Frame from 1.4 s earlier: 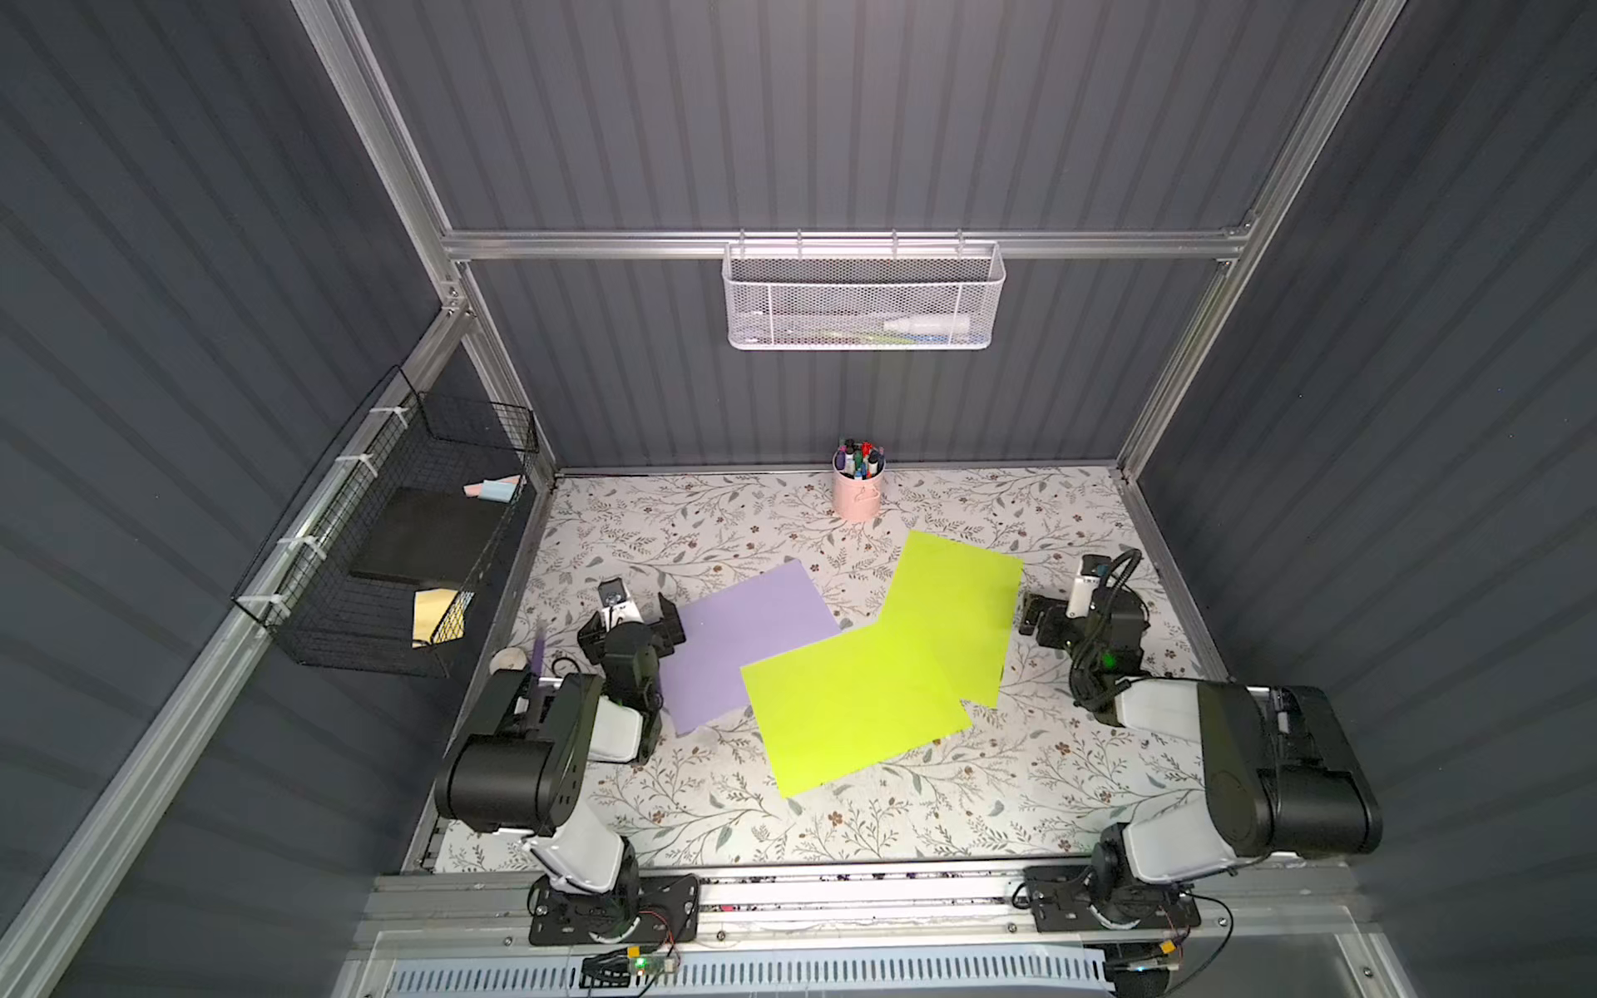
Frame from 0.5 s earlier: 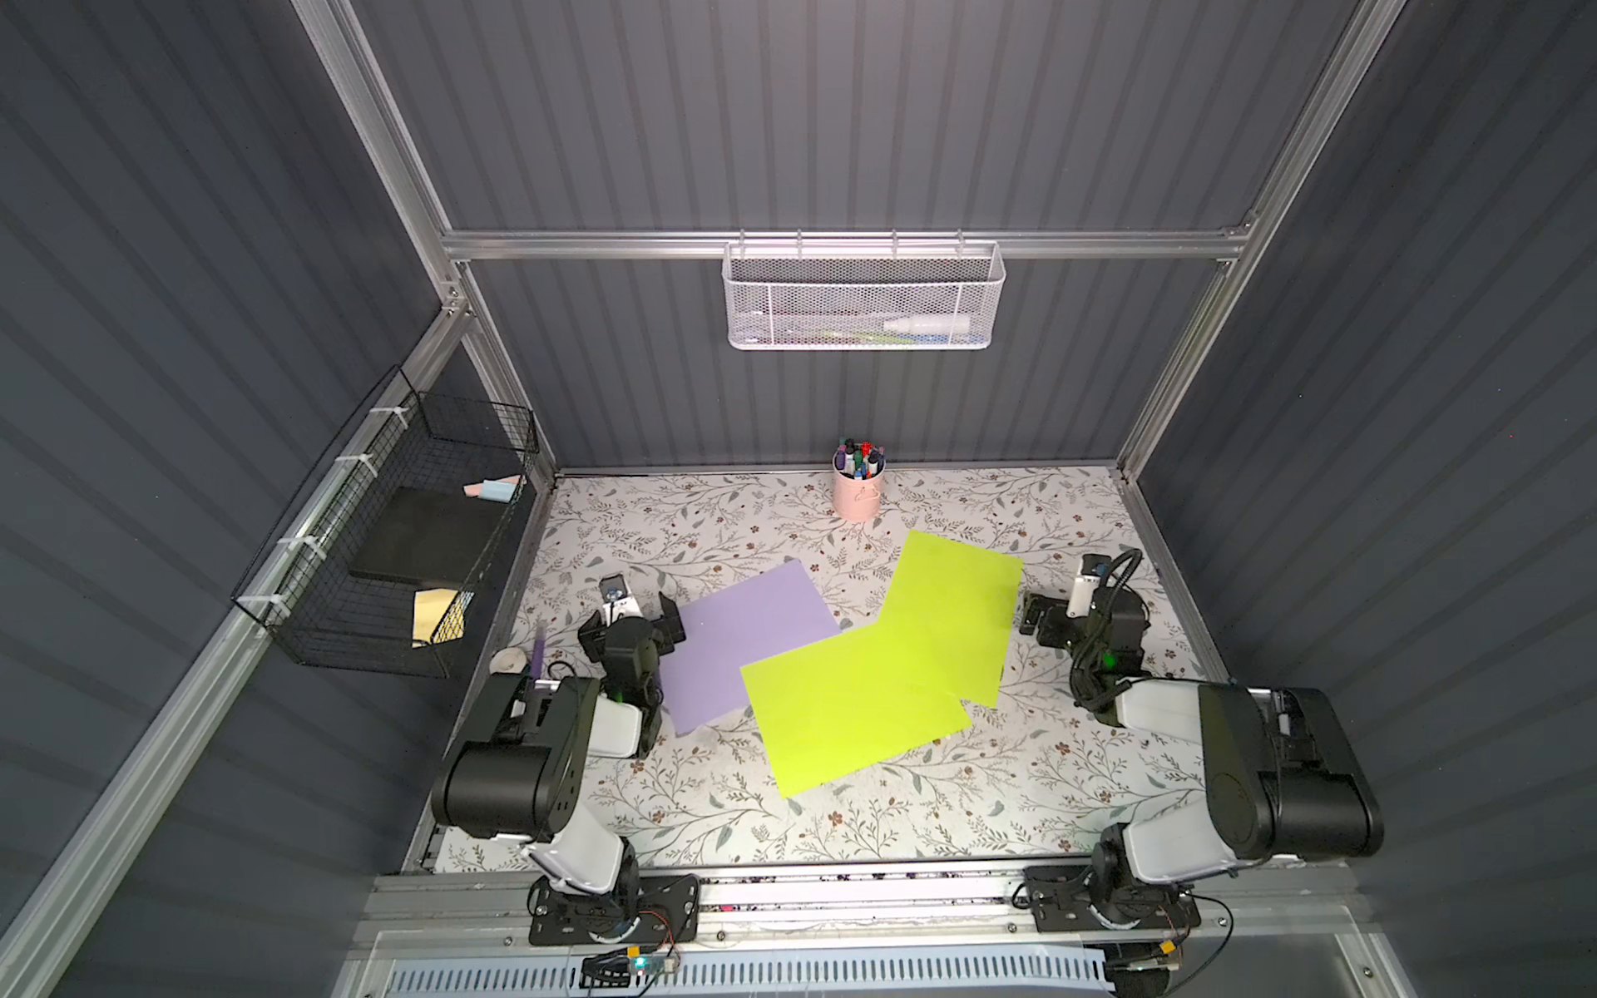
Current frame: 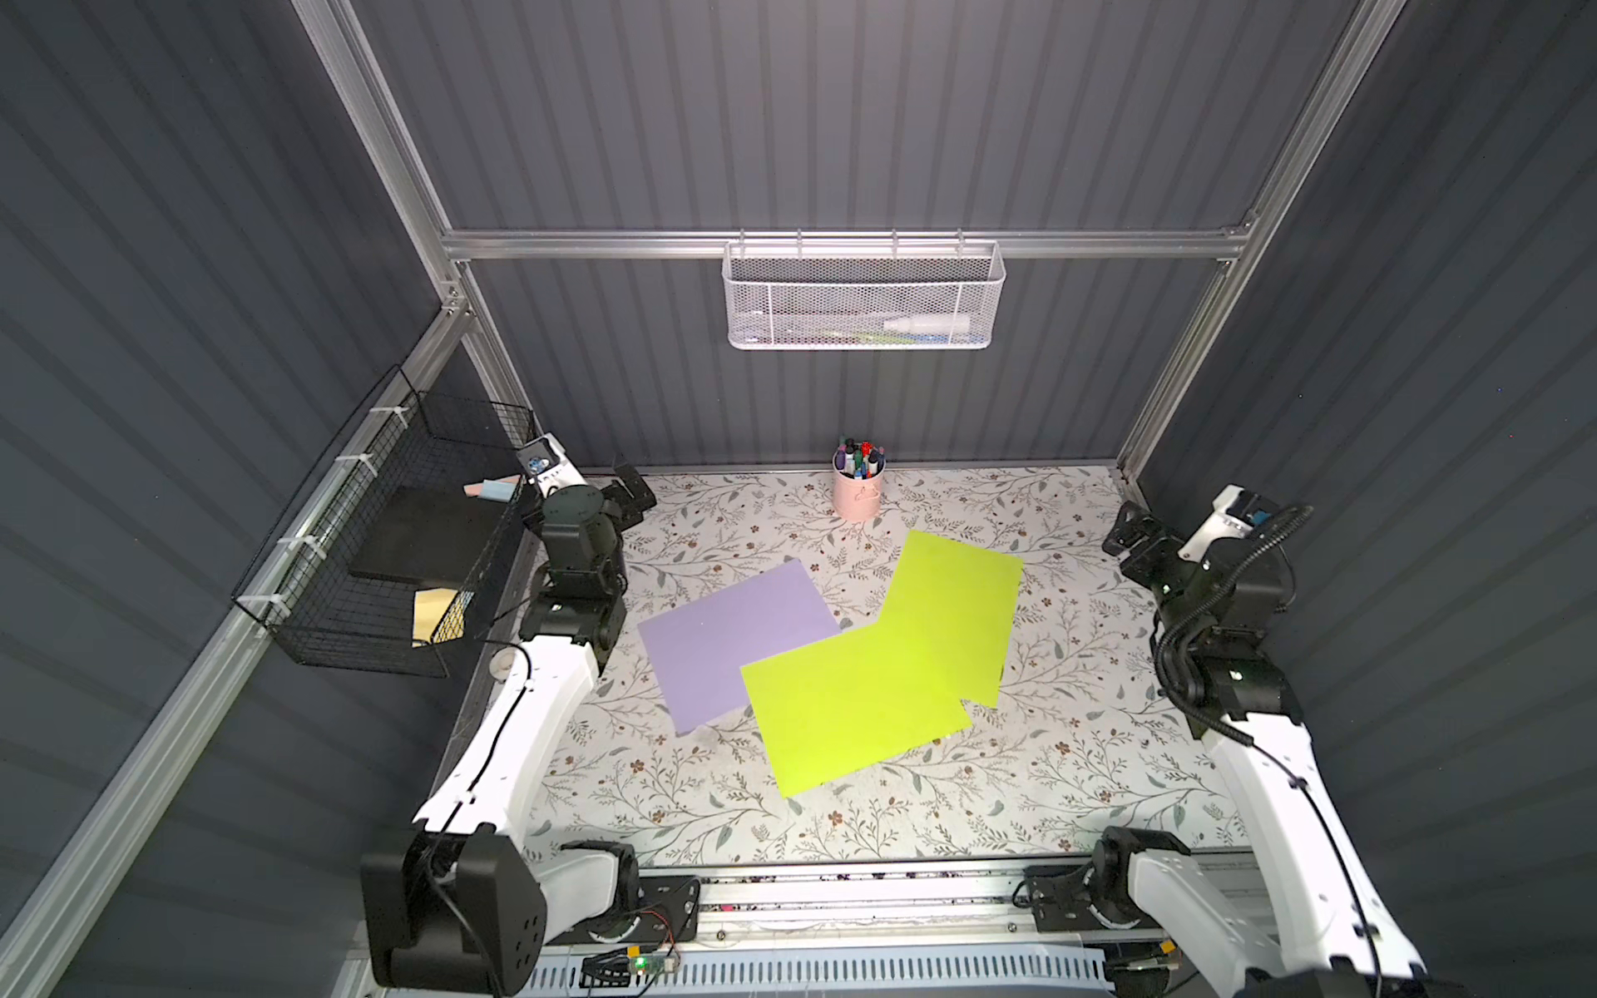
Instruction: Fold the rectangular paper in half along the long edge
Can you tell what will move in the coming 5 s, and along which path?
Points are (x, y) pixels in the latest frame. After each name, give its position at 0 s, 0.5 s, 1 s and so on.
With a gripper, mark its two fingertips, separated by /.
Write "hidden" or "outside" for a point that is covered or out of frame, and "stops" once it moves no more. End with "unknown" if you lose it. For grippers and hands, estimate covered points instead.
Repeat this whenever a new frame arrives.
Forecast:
left gripper: (634, 472)/(584, 487) (707, 501)/(677, 495) (779, 530)/(771, 503) (813, 544)/(813, 508) (821, 547)/(821, 510) (823, 549)/(823, 511) (819, 548)/(819, 509) (805, 544)/(806, 503) (823, 547)/(831, 508) (833, 549)/(846, 511) (832, 549)/(844, 511)
right gripper: (1105, 546)/(1125, 506) (1033, 567)/(1049, 529) (960, 588)/(974, 552) (933, 610)/(943, 574) (936, 632)/(943, 593) (944, 635)/(946, 597) (984, 597)/(961, 570) (1045, 578)/(1010, 535) (1031, 576)/(995, 539) (1002, 599)/(962, 565) (981, 622)/(940, 587)

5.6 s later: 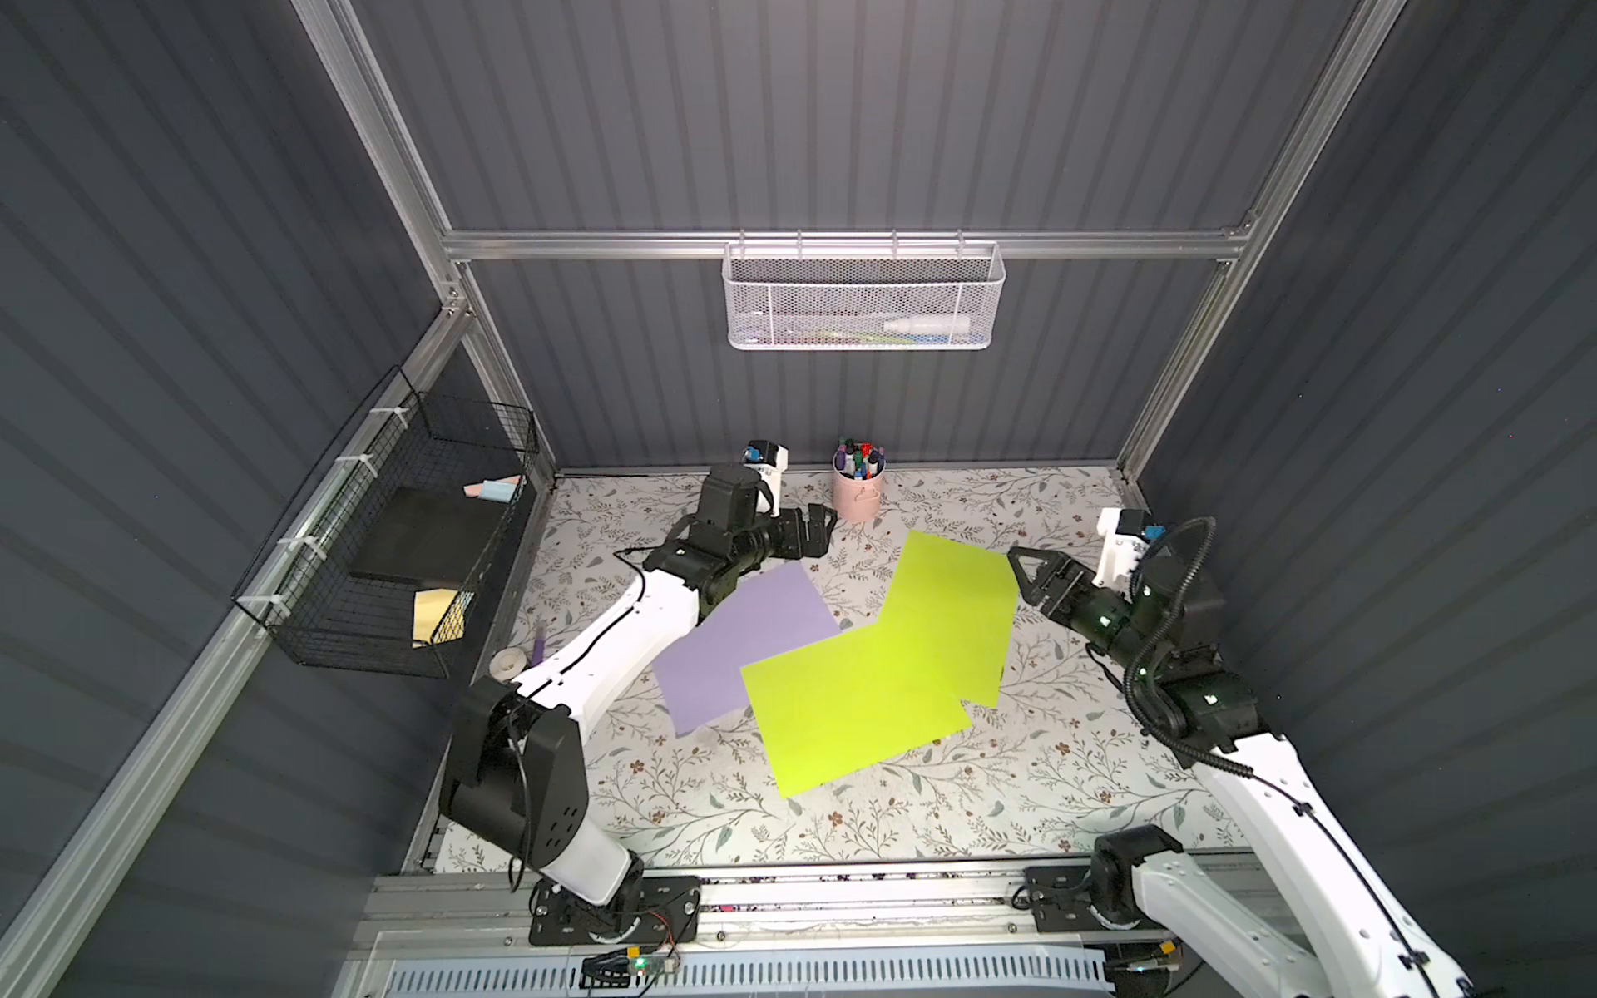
left gripper: (826, 551)/(836, 511) (826, 551)/(836, 511) (830, 551)/(840, 511) (843, 556)/(851, 522) (856, 566)/(866, 541) (855, 567)/(865, 542) (866, 572)/(876, 547) (896, 591)/(908, 573) (914, 609)/(925, 597) (905, 615)/(915, 604) (896, 621)/(904, 611)
right gripper: (1028, 599)/(1008, 551) (1024, 599)/(1004, 563) (1016, 608)/(994, 583) (995, 635)/(956, 608) (976, 662)/(931, 636) (998, 679)/(953, 651) (1034, 648)/(1004, 631) (1048, 650)/(1017, 632) (1039, 660)/(1002, 637) (1026, 653)/(992, 628) (1014, 647)/(981, 619)

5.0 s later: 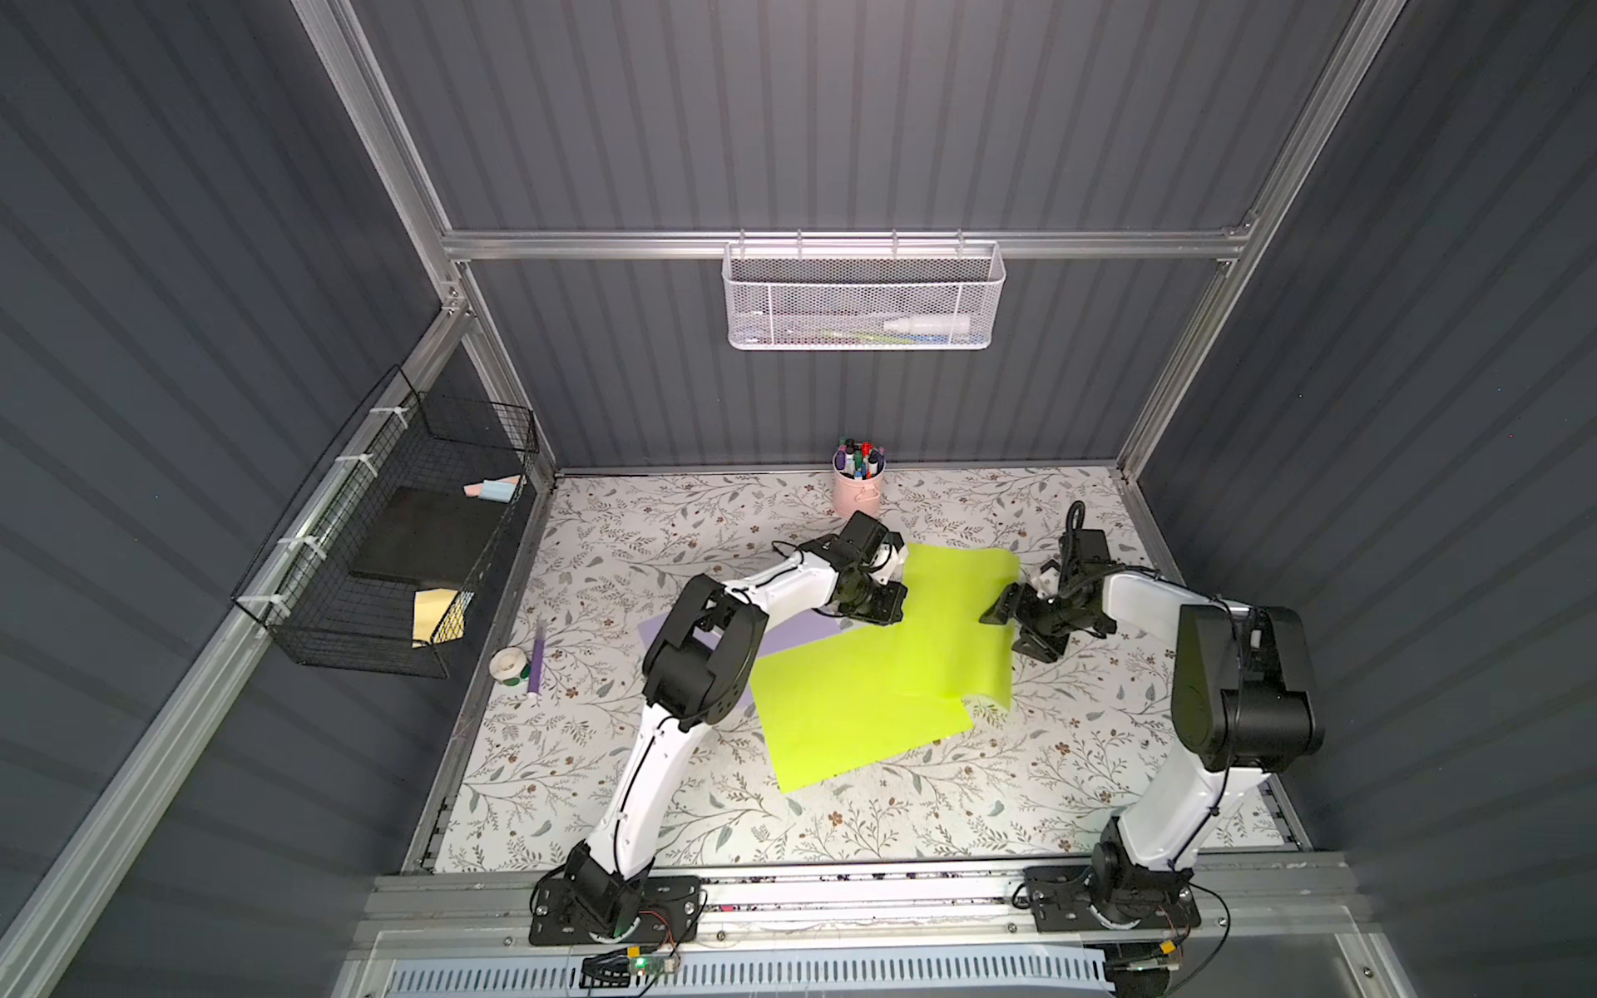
lime green paper sheet: (956, 624) (946, 601) (958, 599) (958, 600) (958, 601) (958, 601) (958, 601) (961, 613) (965, 628) (988, 629) (1003, 626)
left gripper: (896, 621)/(903, 611) (896, 621)/(903, 611) (896, 621)/(903, 611) (896, 622)/(903, 612) (896, 623)/(903, 613) (895, 624)/(903, 614) (894, 626)/(901, 616) (892, 626)/(899, 616) (895, 625)/(904, 615) (901, 610)/(913, 599) (924, 586)/(940, 572)
right gripper: (1013, 646)/(981, 619) (988, 624)/(953, 594) (978, 594)/(951, 566) (995, 621)/(968, 599) (1011, 648)/(986, 631) (1020, 656)/(1000, 646) (1015, 621)/(995, 607) (1019, 640)/(999, 622) (1013, 680)/(993, 659) (1016, 678)/(1002, 657) (1042, 669)/(1034, 646)

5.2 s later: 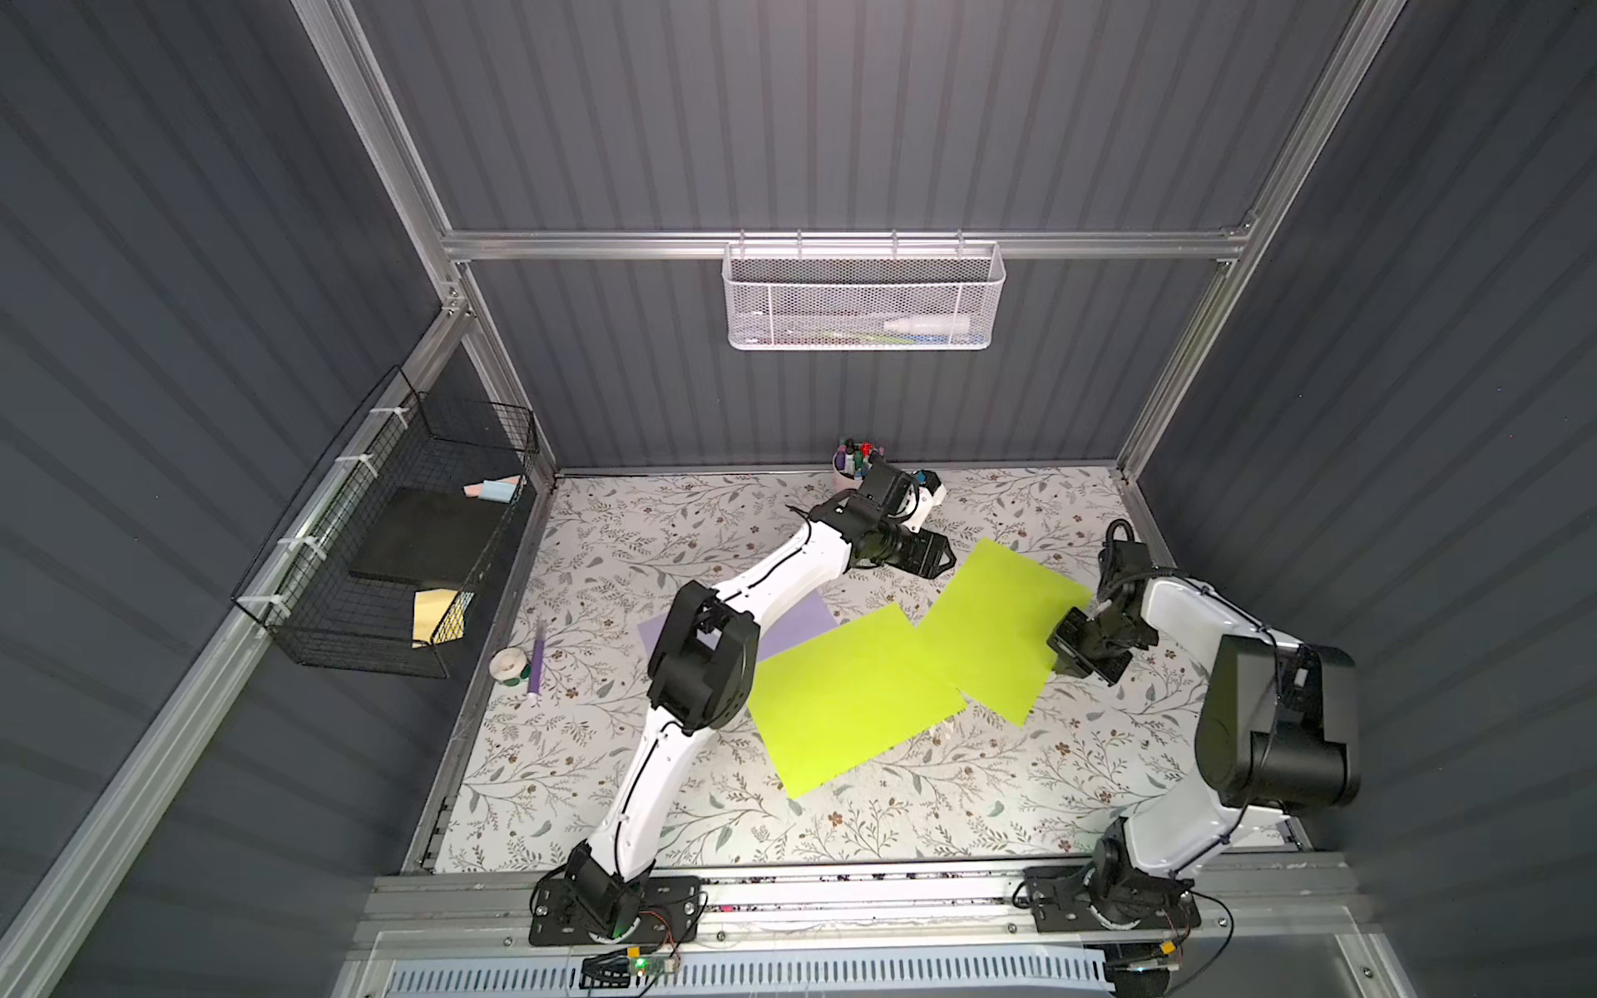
lime green paper sheet: (1003, 626) (1003, 626) (998, 619) (992, 612) (987, 603) (982, 589) (974, 589) (978, 601) (984, 608) stops
left gripper: (938, 576)/(956, 561) (948, 609)/(961, 596) (946, 613)/(956, 602) stops
right gripper: (1055, 669)/(1048, 644) (1078, 674)/(1061, 649) (1053, 659)/(1032, 633) (1028, 643)/(1004, 617) (1007, 624)/(980, 596) (1001, 596)/(973, 566) (987, 598)/(959, 570) (994, 625)/(965, 601) (1007, 635)/(979, 613) (1021, 633)/(996, 610) (1033, 633)/(1013, 612)

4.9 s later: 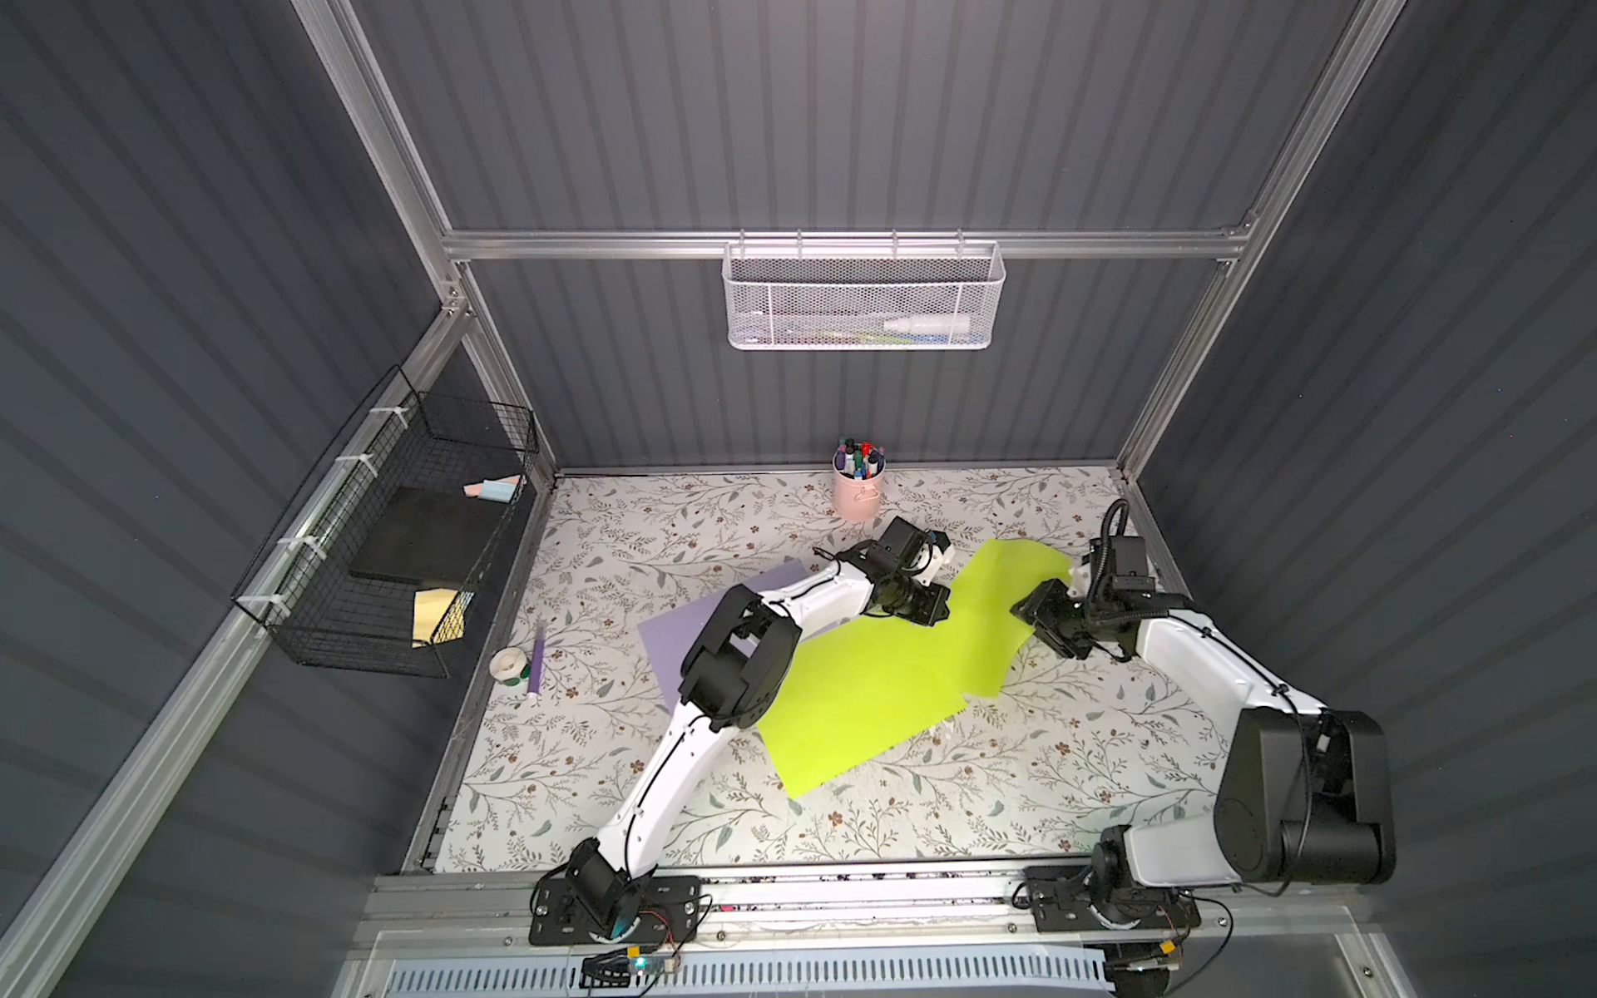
lime green paper sheet: (993, 614) (993, 617) (998, 616) (1011, 607) (992, 580) (949, 592) (916, 666) (900, 694) stops
left gripper: (941, 621)/(948, 611) (941, 621)/(948, 611) (943, 619)/(953, 608) (950, 614)/(964, 600) (862, 540)/(883, 519) (818, 529)/(837, 506) (825, 549)/(841, 528) (849, 603)/(861, 588) (849, 626)/(859, 614) (853, 652)/(861, 641) (853, 673)/(860, 663)
right gripper: (1033, 631)/(1011, 609) (1035, 638)/(1021, 623) (1038, 635)/(1029, 623) (1045, 618)/(1037, 608) (987, 573)/(980, 563) (983, 607)/(976, 599) (966, 665)/(961, 657) (950, 682)/(943, 676) stops

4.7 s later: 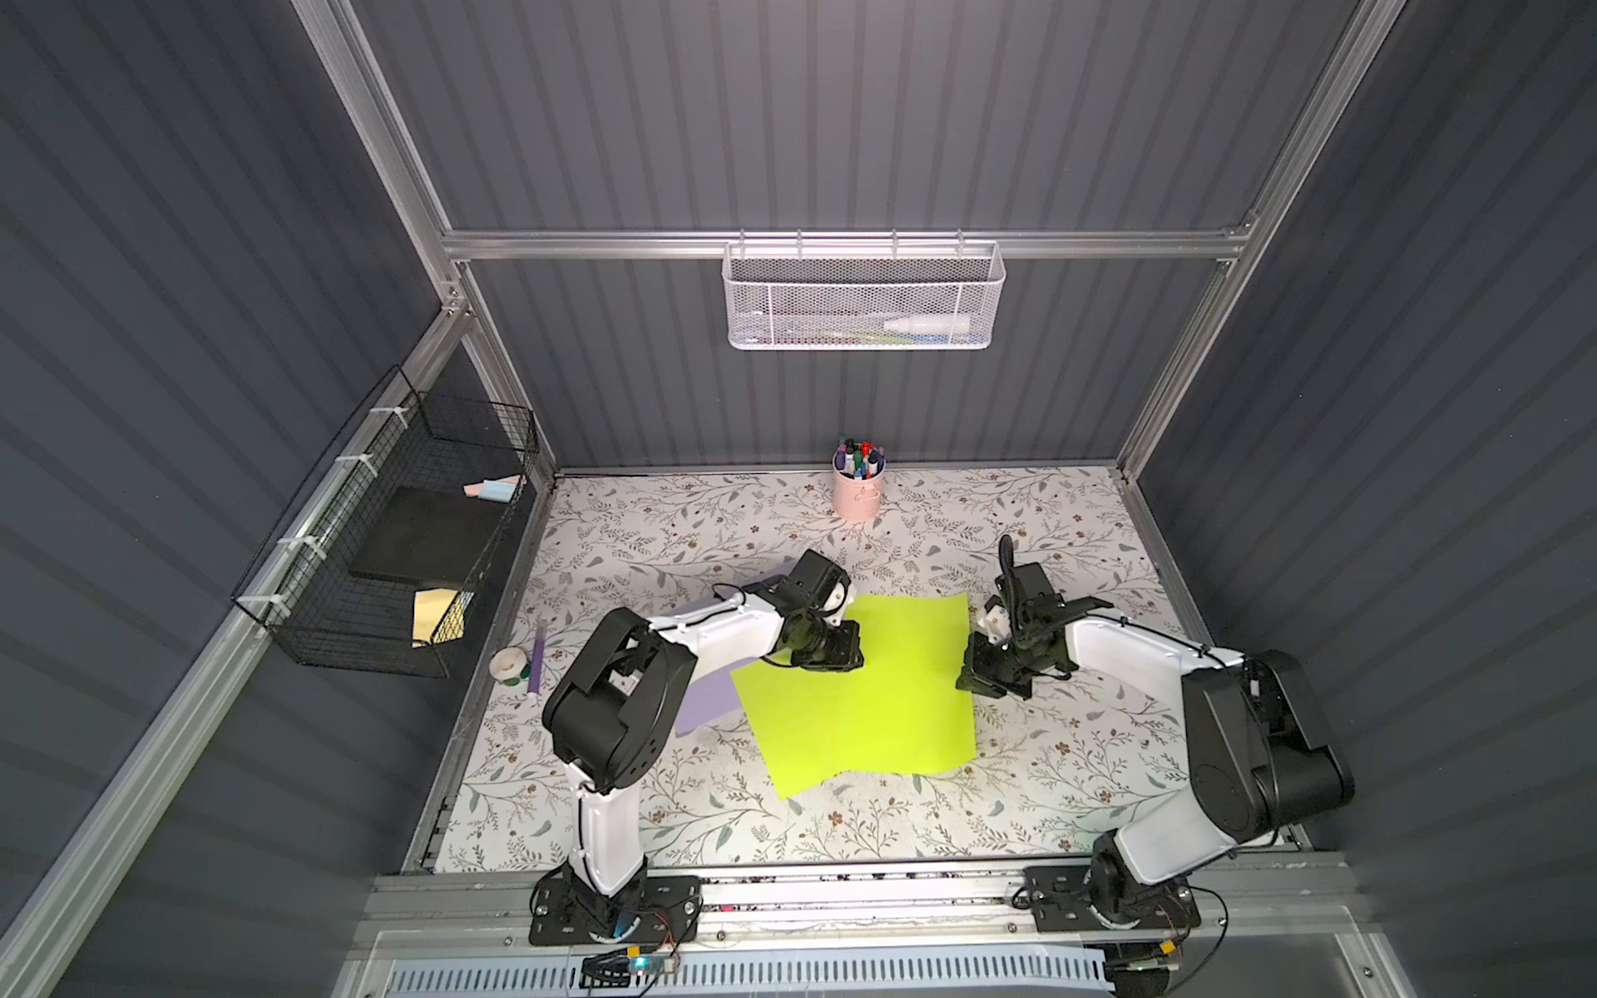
right gripper: (963, 689)/(956, 684) (958, 682)/(952, 675) (943, 675)/(938, 668) (894, 672)/(889, 664) (880, 674)/(875, 666) (870, 677)/(865, 670) stops

